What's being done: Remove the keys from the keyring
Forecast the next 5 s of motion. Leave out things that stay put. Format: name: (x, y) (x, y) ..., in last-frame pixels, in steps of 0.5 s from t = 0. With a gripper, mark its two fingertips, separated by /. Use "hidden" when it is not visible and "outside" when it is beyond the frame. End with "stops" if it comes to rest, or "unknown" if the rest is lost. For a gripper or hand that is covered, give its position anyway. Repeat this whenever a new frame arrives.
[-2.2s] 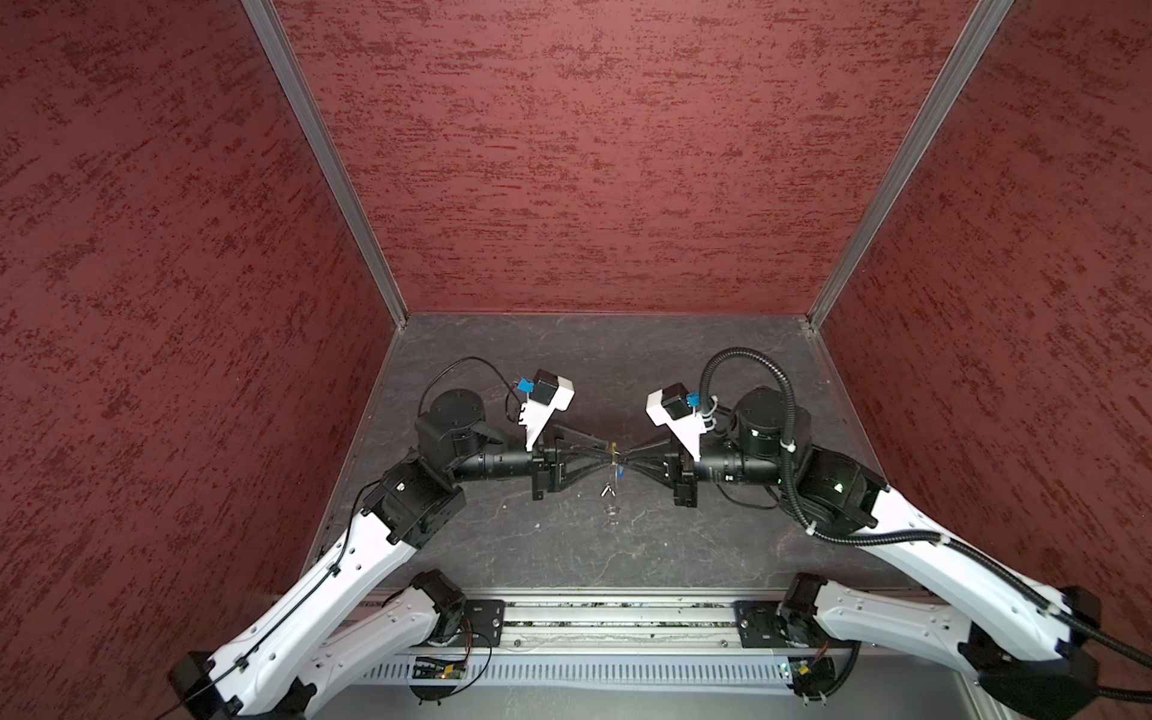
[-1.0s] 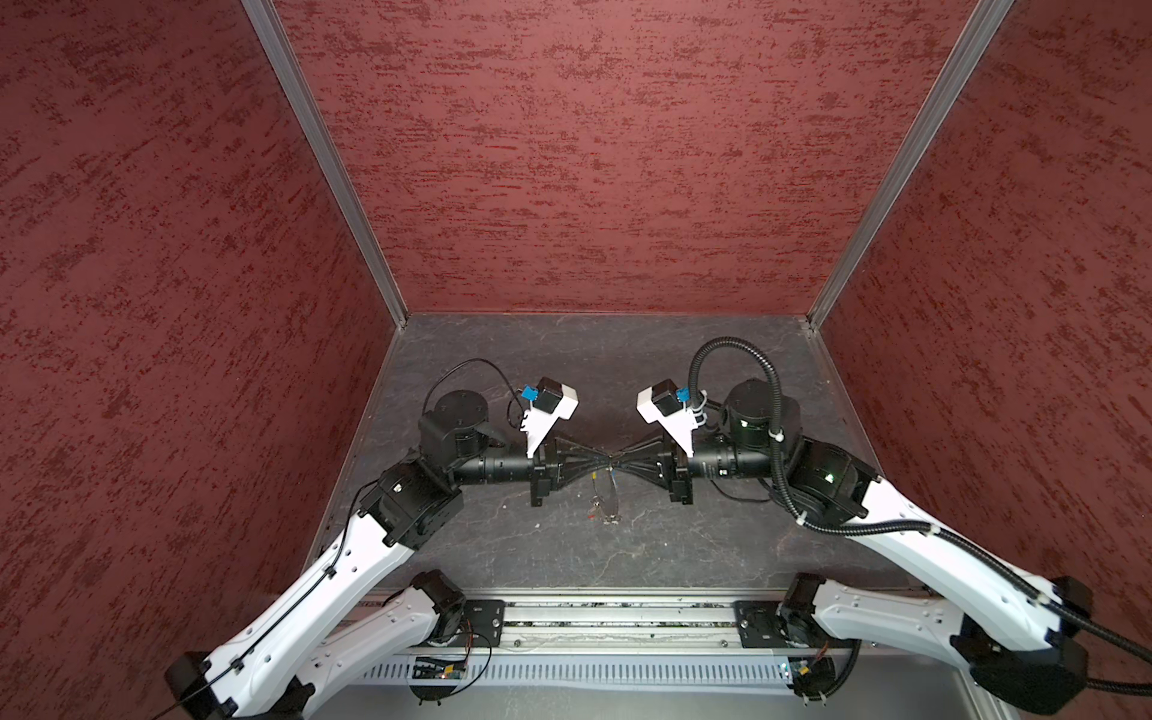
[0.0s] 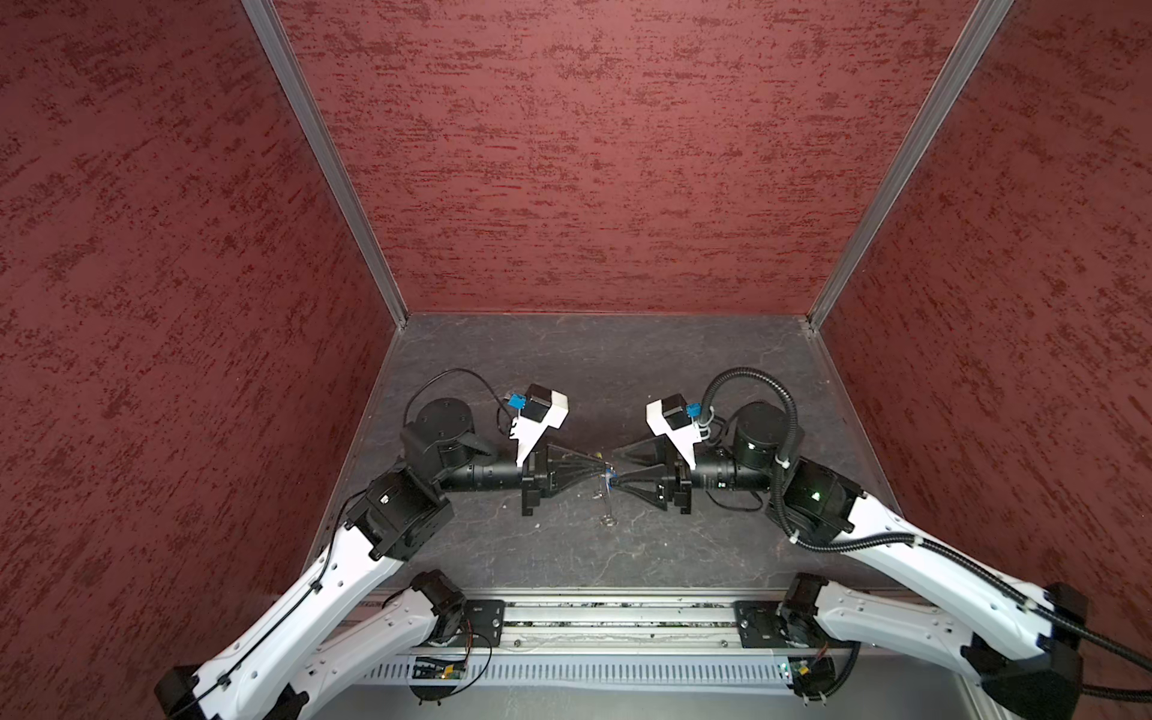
metal keyring with tagged keys: (607, 493) (602, 495) (601, 494) (601, 494) (601, 493) (601, 490) (601, 486) (603, 479) (613, 454) stops
robot's left gripper: (605, 467)/(605, 467) (602, 463)/(602, 463) (599, 461)/(599, 461) (600, 458)/(600, 458) (600, 460)/(600, 460) (602, 462)/(602, 462) (602, 458)/(602, 458) (603, 446)/(603, 446) (593, 404)/(597, 418) (610, 419)/(612, 427) (616, 426)/(616, 426)
robot's right gripper: (610, 482)/(612, 457) (607, 470)/(607, 470) (602, 480)/(602, 479) (604, 471)/(604, 467) (628, 466)/(632, 437) (605, 469)/(605, 450) (605, 461)/(605, 460) (607, 449)/(607, 449) (618, 423)/(618, 423) stops

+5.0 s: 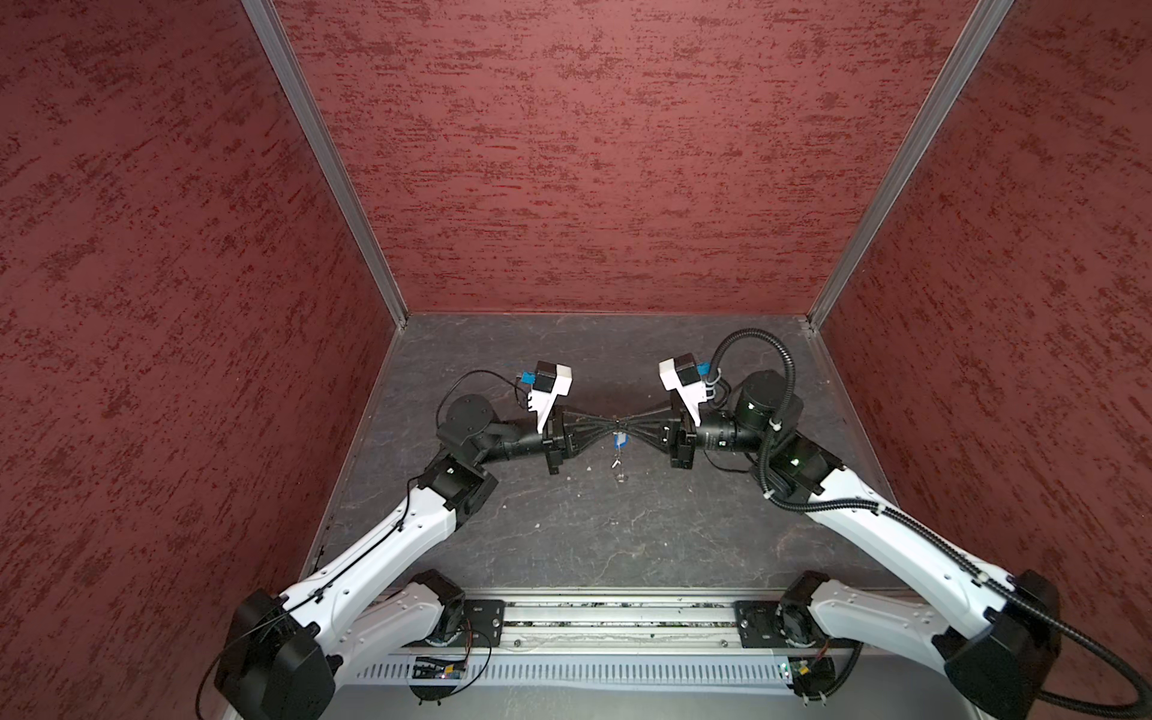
robot's left gripper: (616, 425)/(616, 426) (614, 419)/(614, 419) (612, 414)/(612, 414) (608, 413)/(608, 413) (606, 411)/(606, 411) (607, 413)/(607, 413) (609, 412)/(609, 412) (606, 414)/(606, 414) (604, 410)/(604, 410) stops
robot's right gripper: (619, 424)/(619, 424) (632, 432)/(636, 410) (619, 438)/(622, 422) (610, 431)/(611, 426) (604, 432)/(604, 431) (597, 436)/(599, 424) (621, 435)/(630, 411) (625, 418)/(635, 394) (624, 415)/(625, 393) (613, 409)/(613, 394) (612, 406)/(612, 398)

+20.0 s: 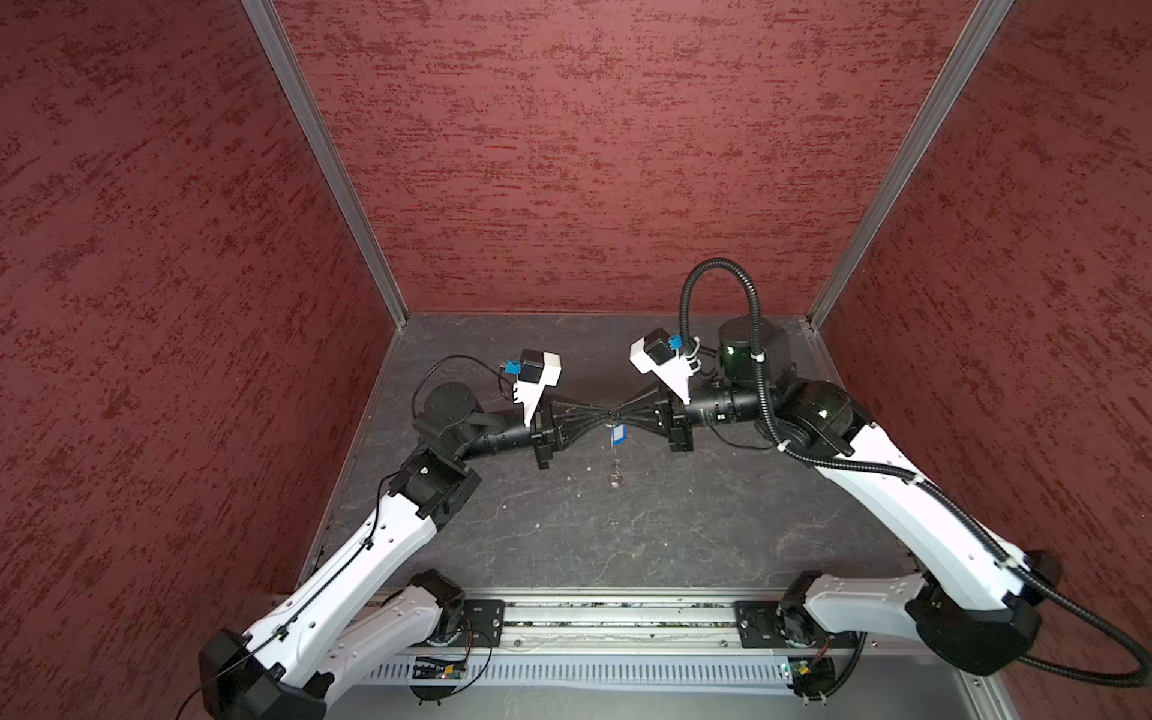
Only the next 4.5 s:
metal keyring with tagged keys: (616, 450) (601, 445) stops
robot's right gripper: (612, 416)/(612, 416) (622, 425)/(627, 396) (610, 428)/(610, 410) (602, 423)/(602, 422) (592, 431)/(592, 430) (589, 429)/(589, 428) (610, 430)/(615, 406) (604, 413)/(606, 396) (604, 419)/(604, 412) (605, 413)/(605, 413)

